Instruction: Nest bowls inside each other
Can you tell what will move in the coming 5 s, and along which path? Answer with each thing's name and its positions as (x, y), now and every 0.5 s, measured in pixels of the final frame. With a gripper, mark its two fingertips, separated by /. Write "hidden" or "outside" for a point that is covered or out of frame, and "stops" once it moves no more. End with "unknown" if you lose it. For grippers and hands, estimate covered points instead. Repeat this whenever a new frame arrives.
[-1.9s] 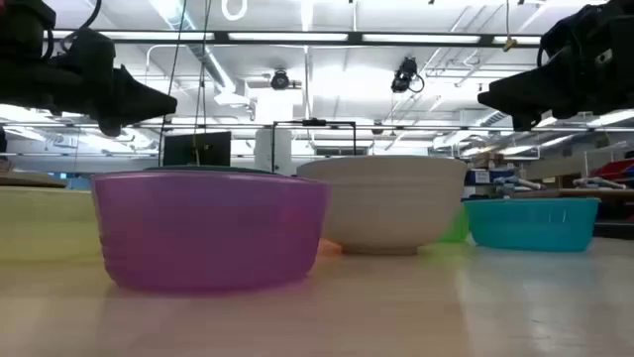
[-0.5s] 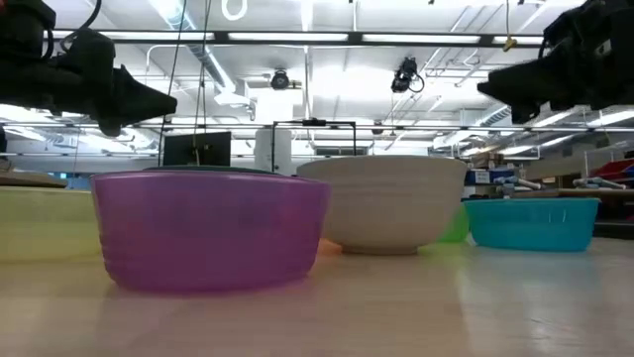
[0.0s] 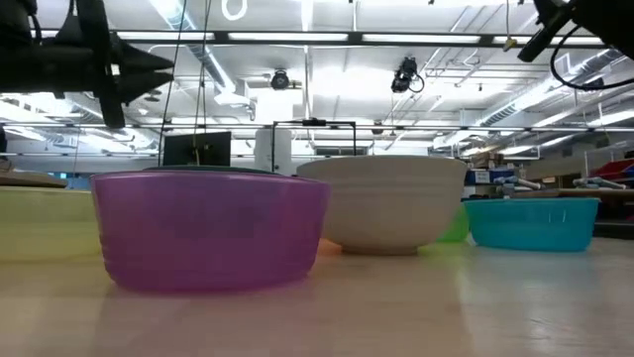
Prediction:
robot's left gripper: (172, 75)/(172, 63) (171, 67)/(170, 53) (172, 61)/(169, 46) (171, 55)/(168, 40) (196, 90)/(198, 82) (204, 73)/(205, 71) (117, 96)/(106, 90) (125, 127)/(115, 122) (145, 127)/(138, 126) (154, 123)/(146, 122) (159, 121)/(151, 119)
robot's right gripper: outside outside outside outside (364, 1)/(368, 11) (295, 81)/(302, 84) (375, 121)/(379, 123) (409, 134)/(414, 137) (396, 164)/(404, 166) (380, 161)/(389, 163) (394, 199)/(404, 199)

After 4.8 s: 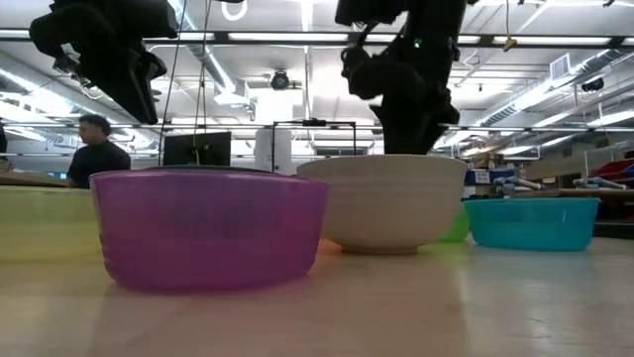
beige bowl: (381, 203) (367, 176) (332, 135) (231, 70) (205, 129) hidden hidden hidden hidden hidden hidden
robot's left gripper: (155, 123)/(148, 121) (167, 117)/(161, 118) (203, 33)/(203, 26) outside outside outside outside outside outside outside outside
robot's right gripper: (391, 181)/(401, 182) (396, 202)/(399, 202) (353, 118)/(353, 118) (254, 78)/(254, 79) (235, 147)/(235, 147) (233, 159)/(238, 162) (254, 144)/(261, 149) (280, 153)/(290, 159) (278, 158)/(293, 164) (271, 153)/(288, 160) (273, 208)/(290, 211)

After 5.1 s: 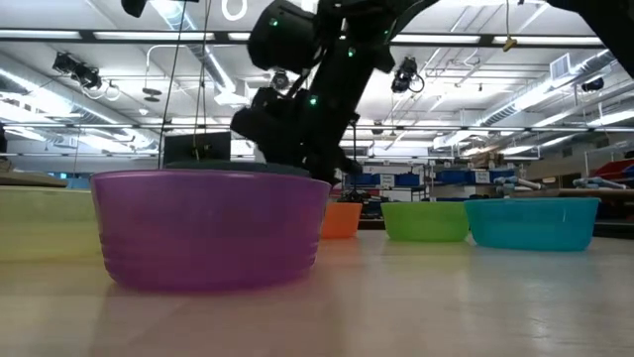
dark green bowl: (236, 201) (199, 119) (205, 106) (210, 115) (215, 140) (218, 142) (210, 172) (205, 190) stops
robot's left gripper: outside outside outside outside outside outside outside (197, 9)/outside (192, 19)/(195, 9) stops
robot's right gripper: (270, 216)/(287, 218) (244, 159)/(245, 159) (236, 120)/(236, 120) (234, 130)/(234, 130) (240, 146)/(241, 147) (238, 143)/(242, 146) (240, 151)/(250, 156) (290, 203)/(299, 204) (293, 209)/(303, 211) (278, 176)/(289, 180) (307, 216)/(319, 216)

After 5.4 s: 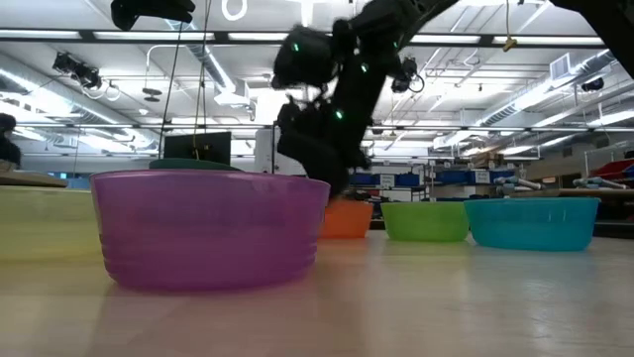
lime green plastic bowl: (427, 221) (427, 221) (427, 221) (427, 221) (427, 221) (427, 221) (425, 221) (367, 188) (258, 104) (224, 129) hidden
robot's left gripper: (192, 19)/(195, 9) (198, 8)/outside (200, 3)/outside (201, 5)/outside (197, 11)/outside (191, 21)/(193, 10) (191, 21)/(193, 10) (193, 18)/(194, 7) outside outside outside
robot's right gripper: (308, 215)/(309, 215) (215, 99)/(215, 99) (193, 125)/(196, 127) (243, 130)/(254, 133) (376, 167)/(383, 163) (400, 203)/(406, 196) (398, 241)/(405, 234) (355, 211)/(355, 211) (214, 72)/(214, 72) (195, 103)/(195, 103) (186, 138)/(189, 141)

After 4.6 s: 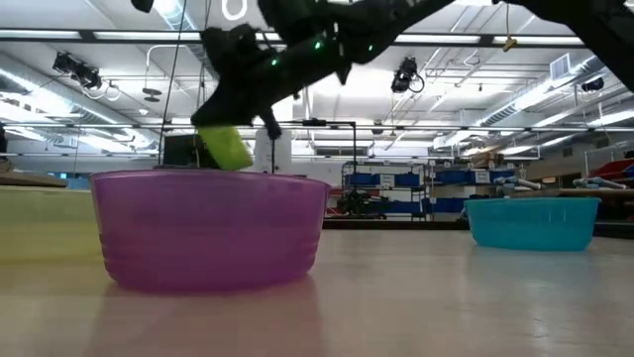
teal plastic bowl: (532, 224) (532, 224) (532, 224) (532, 224) (532, 224) (532, 224) (490, 210) (359, 138) (252, 124) hidden hidden
robot's left gripper: outside outside outside outside (201, 0)/outside (200, 2)/outside (201, 3)/outside (210, 5)/outside outside stops
robot's right gripper: (193, 119)/(193, 119) (185, 138)/(191, 143) (251, 113)/(261, 119) (436, 62)/(439, 69) (492, 151)/(495, 153) (515, 217)/(517, 215) (506, 249)/(506, 249) (309, 119)/(310, 119) (226, 101)/(226, 101) (191, 157)/(192, 158) (237, 146)/(250, 148)

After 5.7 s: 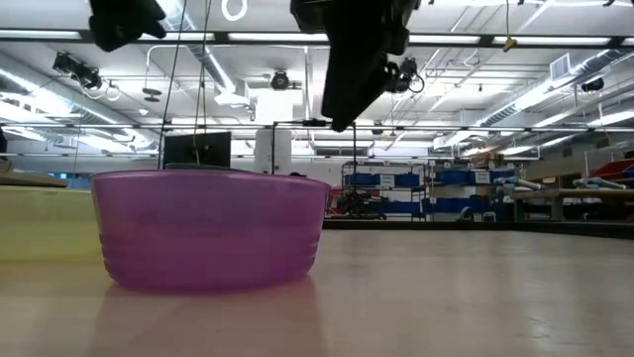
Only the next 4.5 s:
purple plastic bowl: (210, 230) (210, 230) (210, 230) (210, 230) (269, 222) (282, 142) (238, 89) (227, 128) (221, 153) (218, 178)
robot's left gripper: (165, 35)/(163, 18) (136, 34)/(131, 14) (149, 59)/(147, 44) (160, 57)/(159, 43) (162, 56)/(162, 41) (186, 37)/(188, 22) outside outside outside outside
robot's right gripper: (328, 118)/(336, 130) (310, 127)/(319, 149) (306, 142)/(317, 165) (295, 173)/(306, 194) (298, 232)/(307, 245) (290, 174)/(290, 174) (240, 103)/(240, 103) (240, 139)/(240, 139) (239, 151)/(244, 155) (250, 164)/(261, 169)

